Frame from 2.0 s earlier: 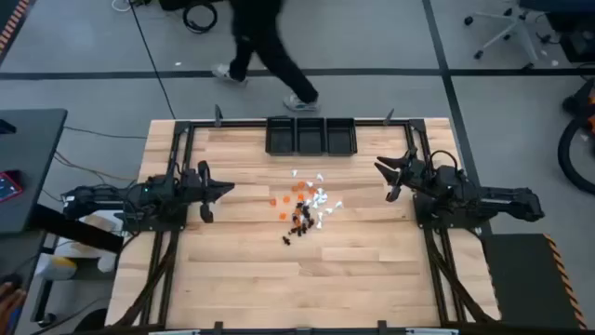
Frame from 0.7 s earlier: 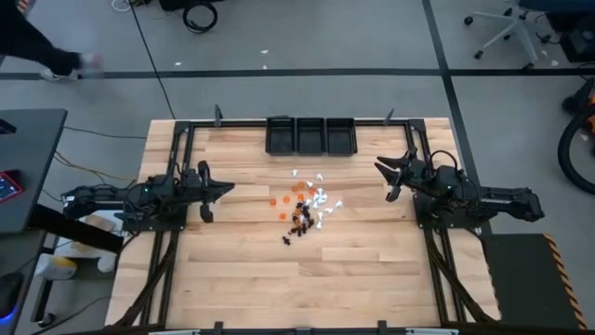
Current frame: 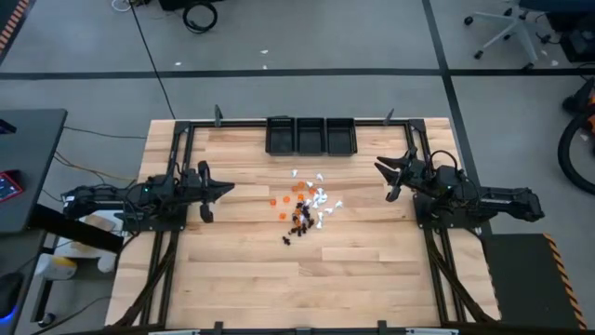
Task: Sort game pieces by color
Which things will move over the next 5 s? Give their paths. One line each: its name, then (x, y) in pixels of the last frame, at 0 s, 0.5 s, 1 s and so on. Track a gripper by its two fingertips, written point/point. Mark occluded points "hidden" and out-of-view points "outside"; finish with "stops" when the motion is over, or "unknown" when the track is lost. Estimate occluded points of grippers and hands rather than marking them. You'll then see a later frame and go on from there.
robot's left gripper: (234, 187)/(234, 187) (232, 183)/(232, 183) (227, 185)/(227, 185) (234, 176)/(234, 176) (251, 177)/(252, 184) (259, 175)/(260, 185) (257, 166)/(260, 176) stops
robot's right gripper: (375, 164)/(377, 159) (375, 164)/(377, 159) (386, 153)/(387, 149) (365, 159)/(366, 154) (342, 191)/(342, 184) (331, 202)/(333, 189) (330, 207)/(331, 195) (332, 210)/(332, 202) (333, 206)/(334, 204) (334, 195)/(334, 192) (322, 176)/(323, 173)

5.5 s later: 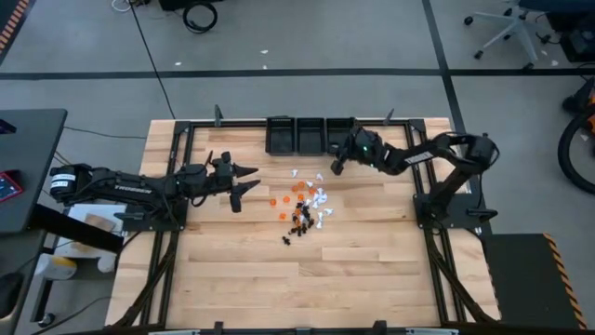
robot's right gripper: (326, 146)/(328, 144) (329, 139)/(331, 137) (327, 139)/(330, 135) (321, 182)/(323, 176) (321, 199)/(324, 187) (321, 203)/(322, 194) (329, 200)/(330, 192) (329, 199)/(329, 193) (328, 182)/(329, 176) (330, 151)/(332, 146) (333, 140)/(338, 135)

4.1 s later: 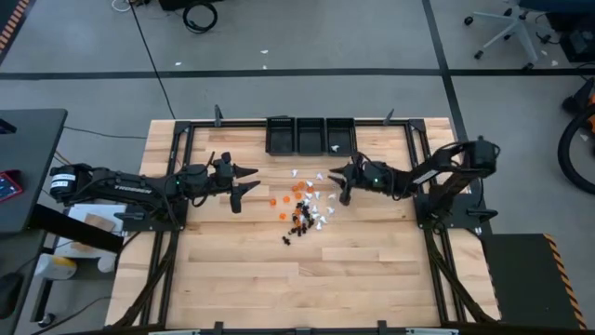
white game piece: (332, 195) (332, 195) (332, 195) (332, 195) (332, 195) (332, 195) (332, 195) hidden hidden hidden (348, 141)
robot's right gripper: (328, 175)/(330, 170) (331, 146)/(334, 141) (333, 140)/(338, 135) (327, 179)/(327, 170) (328, 197)/(329, 188) (327, 199)/(327, 193) (328, 197)/(328, 194) (329, 188)/(330, 186) (328, 159)/(328, 156) (333, 140)/(336, 136) (325, 164)/(327, 156)

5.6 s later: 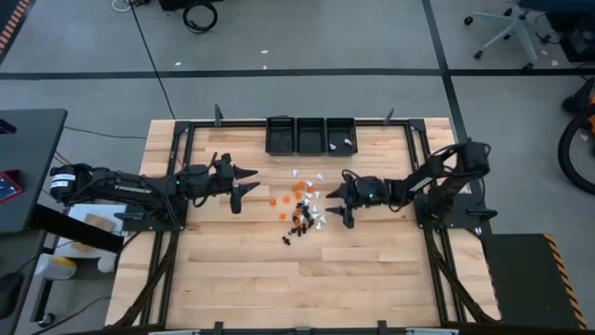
white game piece: hidden hidden (330, 210) (330, 208) hidden hidden hidden (334, 139) stops
robot's right gripper: (325, 211)/(326, 198) (323, 217)/(323, 205) (327, 214)/(326, 209) (328, 206)/(328, 203) (325, 186)/(326, 183) (333, 145)/(335, 142) (330, 138)/(334, 132) (318, 173)/(321, 165) (314, 185)/(319, 174) (314, 178)/(319, 168) (314, 180)/(318, 171)

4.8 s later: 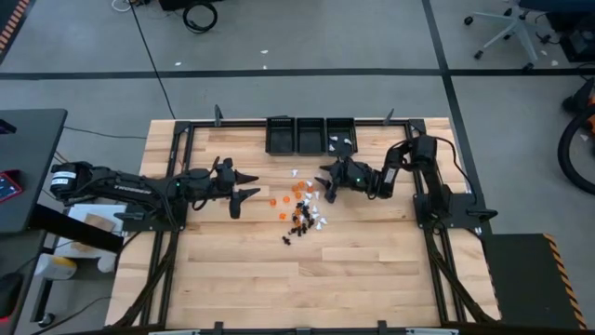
white game piece: (320, 177) (320, 177) (322, 175) (323, 174) hidden hidden hidden hidden (337, 144) stops
robot's right gripper: (315, 179)/(319, 169) (315, 181)/(318, 174) (316, 182)/(317, 179) (327, 161)/(328, 158) (337, 141)/(339, 139) (332, 139)/(338, 133) (317, 180)/(319, 171) (324, 210)/(325, 199) (322, 220)/(322, 206) (320, 229)/(319, 216) (321, 226)/(321, 217)

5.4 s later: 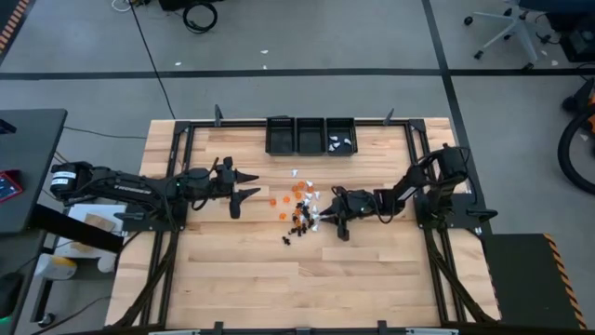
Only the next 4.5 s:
white game piece: (323, 217) hidden hidden hidden hidden hidden hidden (338, 150) stops
robot's right gripper: (321, 220)/(321, 215) (326, 216)/(326, 212) (326, 215)/(326, 212) (325, 199)/(325, 196) (332, 148)/(334, 145) (334, 140)/(337, 137) (325, 152)/(328, 147) (319, 189)/(321, 179) (313, 198)/(315, 185) (317, 199)/(317, 191)

